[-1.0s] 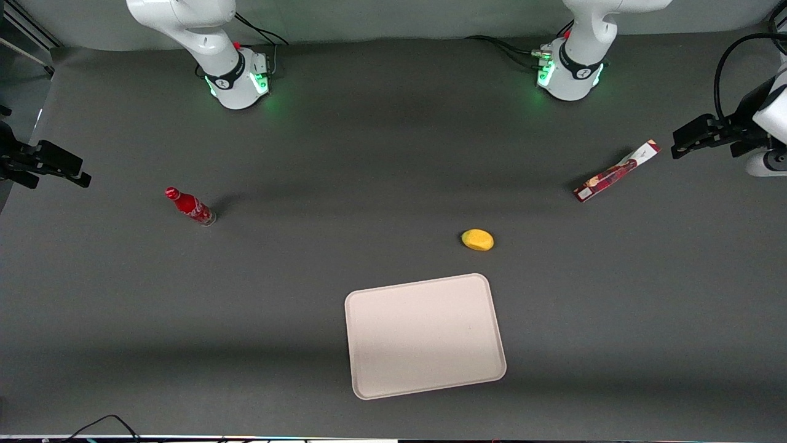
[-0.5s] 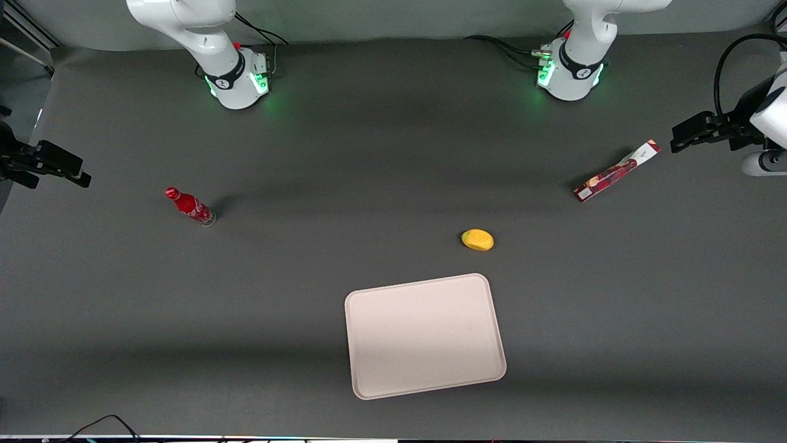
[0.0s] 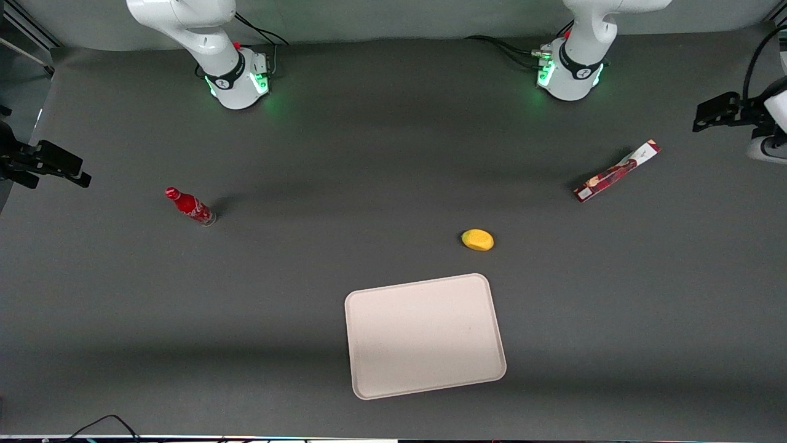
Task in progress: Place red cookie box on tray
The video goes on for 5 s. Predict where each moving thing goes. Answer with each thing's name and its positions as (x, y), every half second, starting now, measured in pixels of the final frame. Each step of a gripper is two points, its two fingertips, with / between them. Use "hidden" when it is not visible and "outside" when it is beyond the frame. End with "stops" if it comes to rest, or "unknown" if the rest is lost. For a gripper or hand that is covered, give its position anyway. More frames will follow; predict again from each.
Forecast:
red cookie box: (617, 171) (617, 171) (617, 171) (617, 171) (618, 176) (631, 187) (647, 203) (611, 230) (547, 280) (495, 319) (487, 321)
gripper: (692, 128)/(747, 136) (693, 124)/(726, 150) (640, 143)/(663, 168) (615, 152)/(637, 173) (617, 165)/(625, 172) (630, 181)/(635, 184) (652, 191)/(659, 194) (603, 218)/(611, 218) (538, 287)/(544, 285) (489, 310)/(495, 308) (481, 317)/(496, 313)

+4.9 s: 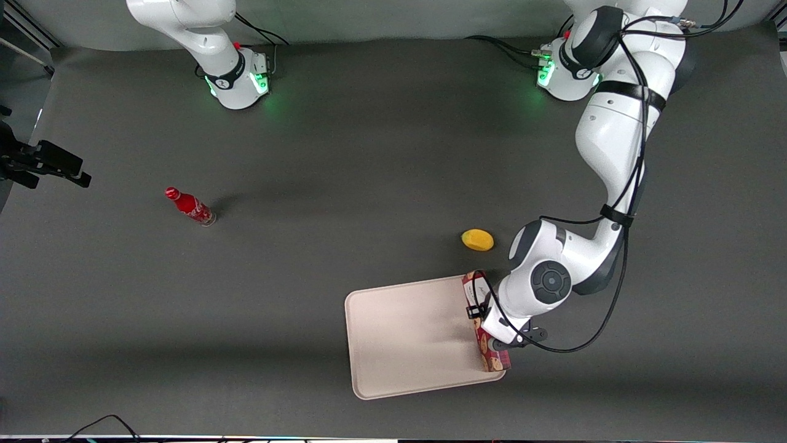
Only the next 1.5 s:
gripper: (482, 314)/(492, 312) (498, 304)/(534, 294) (581, 221)/(629, 212) (648, 137)/(698, 132)

